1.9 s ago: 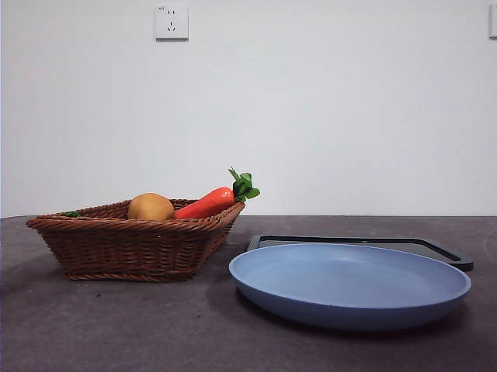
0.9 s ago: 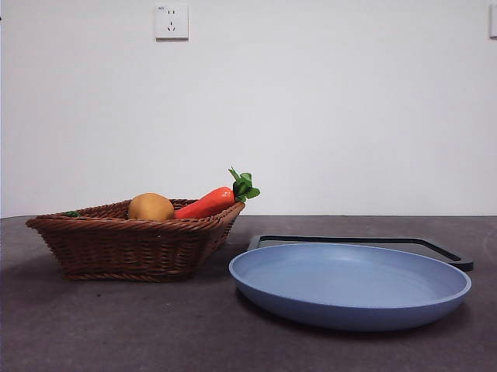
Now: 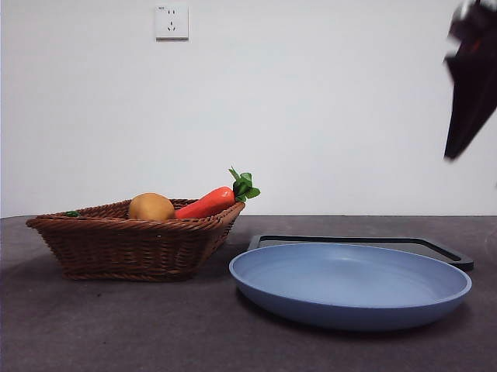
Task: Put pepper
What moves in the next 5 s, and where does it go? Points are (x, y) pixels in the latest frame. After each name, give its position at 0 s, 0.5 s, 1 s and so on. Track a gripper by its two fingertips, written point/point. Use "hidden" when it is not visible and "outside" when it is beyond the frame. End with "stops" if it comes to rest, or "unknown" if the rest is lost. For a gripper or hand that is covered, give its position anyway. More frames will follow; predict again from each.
blue plate: (350, 285) (350, 285) (348, 281) (371, 189) (392, 118) (404, 91) (404, 91) (404, 91) (403, 91) (383, 112) (324, 151)
green pepper: (137, 235) (137, 235) (137, 235) (137, 235) (137, 235) (137, 235) (137, 235) (137, 235) (136, 216) (147, 154) (234, 146)
left gripper: outside outside outside outside (125, 150)/(158, 144) (156, 214)/(182, 221) (161, 245)/(178, 250) (163, 246)/(176, 250) (169, 224)/(177, 229) (189, 157)/(198, 162) (277, 145)/(290, 148)
right gripper: (449, 159)/(495, 177) (411, 246)/(457, 255) (423, 272)/(430, 276) (452, 177)/(460, 183) (479, 106)/(485, 113) (493, 81)/(495, 88) (493, 81)/(495, 88) (493, 81)/(495, 88) (492, 80)/(495, 87) (472, 102)/(480, 109) (411, 149)/(418, 153)

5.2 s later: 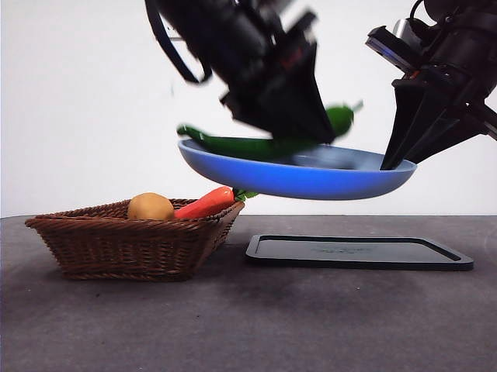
blue plate: (297, 168) (299, 165) (312, 179) (344, 191) (362, 196) (350, 228) (351, 238) stops
green pepper: (273, 142) (284, 147) (300, 158) (346, 170) (364, 182) (353, 220) (354, 231) stops
left gripper: (317, 139)/(332, 142) (326, 159)/(343, 161) (316, 144)/(344, 140) (308, 84)/(337, 70) outside outside outside outside outside outside outside
right gripper: (384, 170)/(391, 173) (388, 164)/(395, 169) (405, 171)/(412, 175) (433, 179)/(440, 183) (437, 188)/(445, 193) (416, 224)/(423, 227) (414, 207)/(434, 214) outside outside outside outside

